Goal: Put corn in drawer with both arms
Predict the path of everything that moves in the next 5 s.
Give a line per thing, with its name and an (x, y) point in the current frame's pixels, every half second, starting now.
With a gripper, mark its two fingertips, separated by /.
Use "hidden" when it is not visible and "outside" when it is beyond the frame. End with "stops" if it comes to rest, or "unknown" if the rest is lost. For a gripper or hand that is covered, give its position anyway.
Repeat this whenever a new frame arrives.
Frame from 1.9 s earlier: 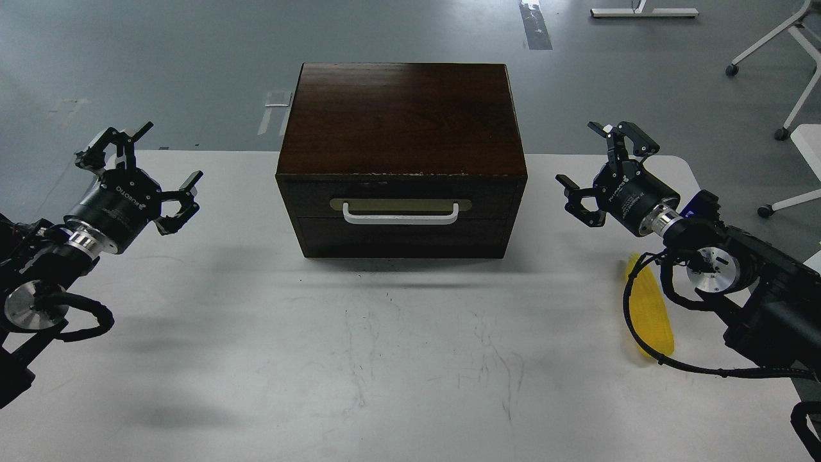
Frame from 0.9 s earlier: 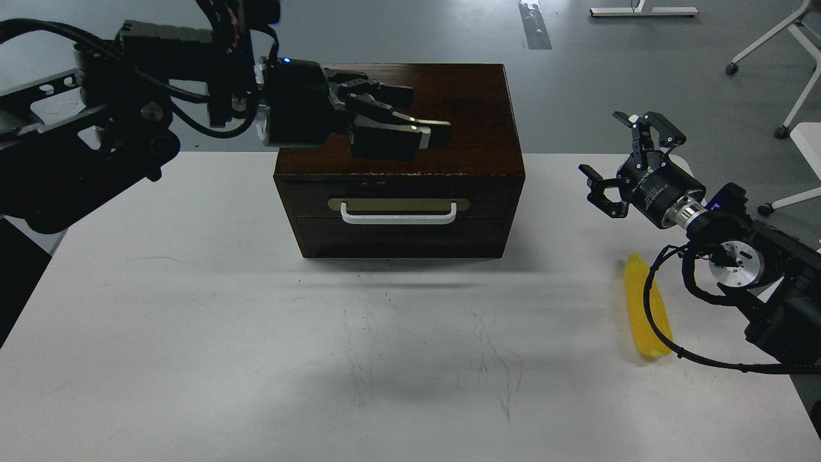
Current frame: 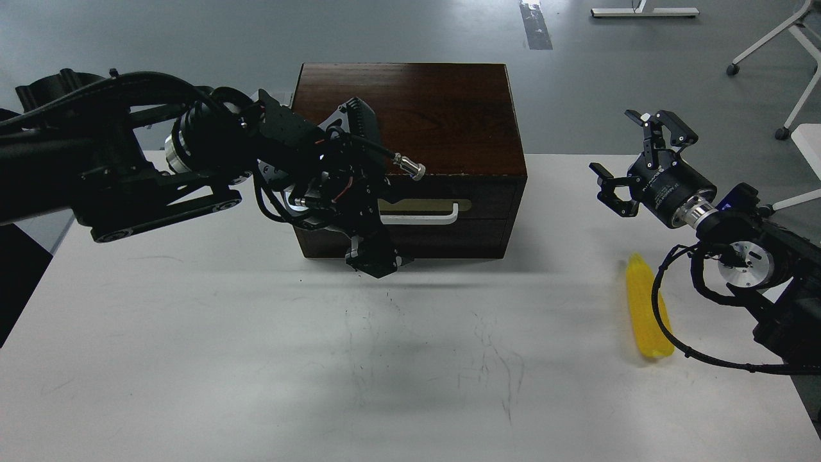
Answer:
dark wooden drawer with white handle: (400, 200) (400, 200) (400, 200) (400, 200) (400, 205) (400, 218) (400, 226) stops
robot's left gripper: (405, 261)/(396, 204) (402, 267)/(397, 210) (392, 269)/(387, 214) (398, 272)/(393, 217) (412, 292)/(410, 237) (436, 322)/(437, 263) (437, 340)/(440, 280) (424, 313)/(427, 253) (423, 298)/(425, 234) (479, 106)/(444, 87) outside/(274, 34)
robot's right gripper: (631, 114)/(597, 162) (633, 116)/(599, 164) (634, 117)/(599, 165) (634, 121)/(601, 168) (636, 122)/(602, 169) (637, 122)/(602, 170) (638, 124)/(604, 171) (638, 124)/(604, 171) (644, 123)/(610, 171) (665, 119)/(629, 167) (701, 113)/(662, 162)

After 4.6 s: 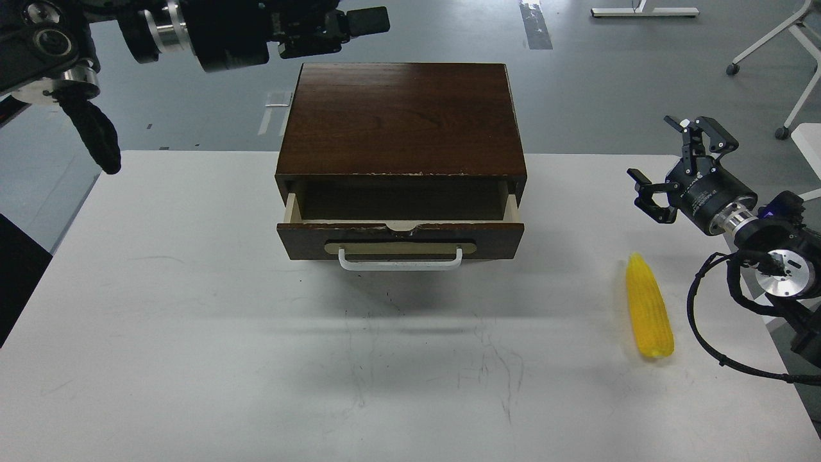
yellow corn cob: (649, 307) (649, 307) (649, 307) (649, 307) (648, 307) (644, 307) (641, 263) (552, 105) (415, 159) (416, 180) (413, 186)
robot's left gripper: outside/(398, 15) outside/(236, 55) (184, 29)/(231, 83) (191, 27)/(237, 81) (196, 27)/(241, 82) (194, 26)/(240, 81) (195, 26)/(241, 80) (195, 27)/(240, 81) (193, 22)/(239, 77) stops
robot's right gripper: (671, 119)/(635, 167) (718, 100)/(677, 151) (736, 120)/(737, 169) (665, 262)/(705, 275) (634, 300)/(674, 307) (634, 314)/(652, 317) (637, 272)/(650, 273) (545, 117)/(559, 111) (434, 182)/(439, 165) (442, 206)/(442, 188) (435, 195)/(434, 173)

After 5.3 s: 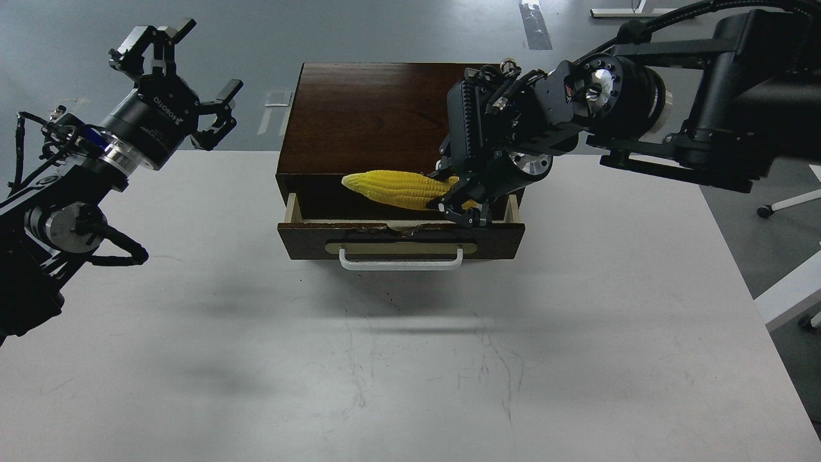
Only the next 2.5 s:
yellow corn cob: (412, 190) (420, 207) stops
robot's left gripper: (184, 16)/(231, 72) (184, 17)/(231, 73) (185, 17)/(231, 73) (189, 19)/(235, 75) (192, 23)/(239, 77) (217, 41)/(261, 93)
robot's right gripper: (440, 208)/(438, 184) (449, 222)/(447, 178) (450, 223)/(448, 164) (453, 116)/(486, 75) (566, 9)/(567, 59) (623, 85)/(595, 135)

